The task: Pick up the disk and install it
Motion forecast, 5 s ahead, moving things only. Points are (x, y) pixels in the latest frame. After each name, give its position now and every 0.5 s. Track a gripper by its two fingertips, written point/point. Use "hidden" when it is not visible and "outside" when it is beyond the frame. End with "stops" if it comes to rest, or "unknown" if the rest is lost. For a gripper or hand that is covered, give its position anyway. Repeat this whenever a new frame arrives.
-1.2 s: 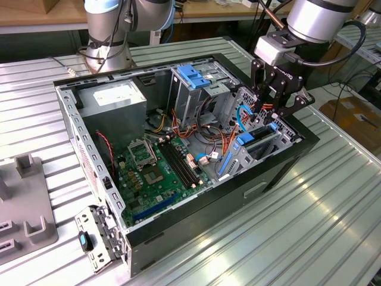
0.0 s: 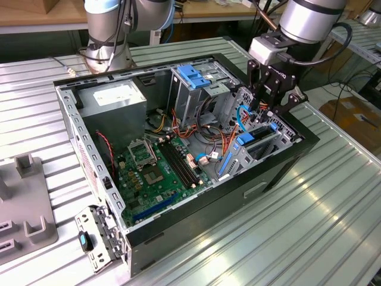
gripper: (254, 109)/(265, 119) (255, 111)/(265, 120) (255, 111)/(265, 120) (255, 112)/(265, 121) (254, 112)/(265, 121) (254, 112)/(265, 121) (257, 114)/(262, 119) (259, 117)/(259, 117) stops

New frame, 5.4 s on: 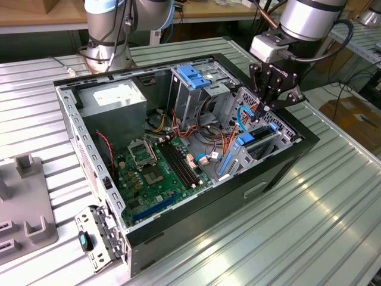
gripper: (261, 113)/(261, 114) (261, 112)/(261, 112) (259, 111)/(259, 111) (258, 111)/(260, 113) (257, 111)/(259, 114) (255, 109)/(261, 116) (256, 110)/(264, 118) stops

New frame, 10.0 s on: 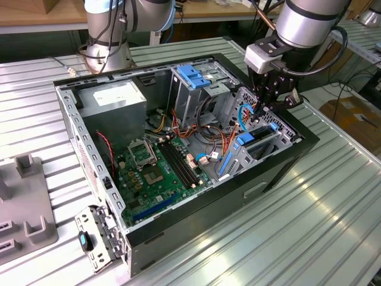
gripper: (260, 111)/(261, 113) (260, 112)/(262, 114) (261, 114)/(263, 116) (263, 116)/(265, 118) (265, 117)/(267, 119) (265, 119)/(267, 121) (263, 121)/(265, 123) stops

